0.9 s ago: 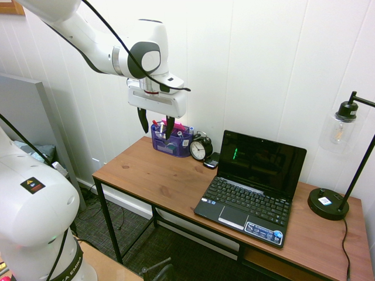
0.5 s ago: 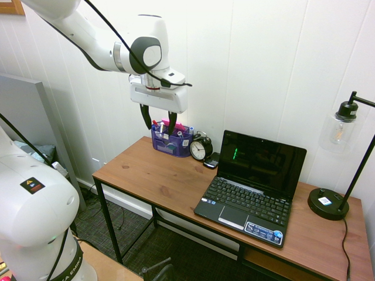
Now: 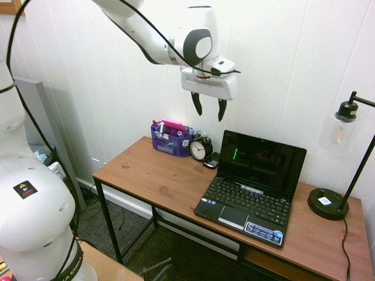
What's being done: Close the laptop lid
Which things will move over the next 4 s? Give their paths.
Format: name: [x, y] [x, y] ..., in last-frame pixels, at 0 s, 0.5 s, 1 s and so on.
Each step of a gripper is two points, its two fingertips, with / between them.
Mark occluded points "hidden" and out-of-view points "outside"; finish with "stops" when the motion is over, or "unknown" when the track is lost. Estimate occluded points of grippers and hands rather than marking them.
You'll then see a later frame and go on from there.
black laptop lid: [260, 163] [260, 163] [260, 163] [260, 163] [260, 163] [259, 166] [254, 177] [250, 193] [247, 202]
gripper: [217, 119]/[199, 113] [253, 121]/[235, 114] [270, 136]/[253, 128] [270, 141]/[257, 135] [266, 145]/[261, 142] [263, 152]/[263, 152] [260, 174]/[260, 174] [253, 194]/[253, 194] [245, 209]/[245, 209]

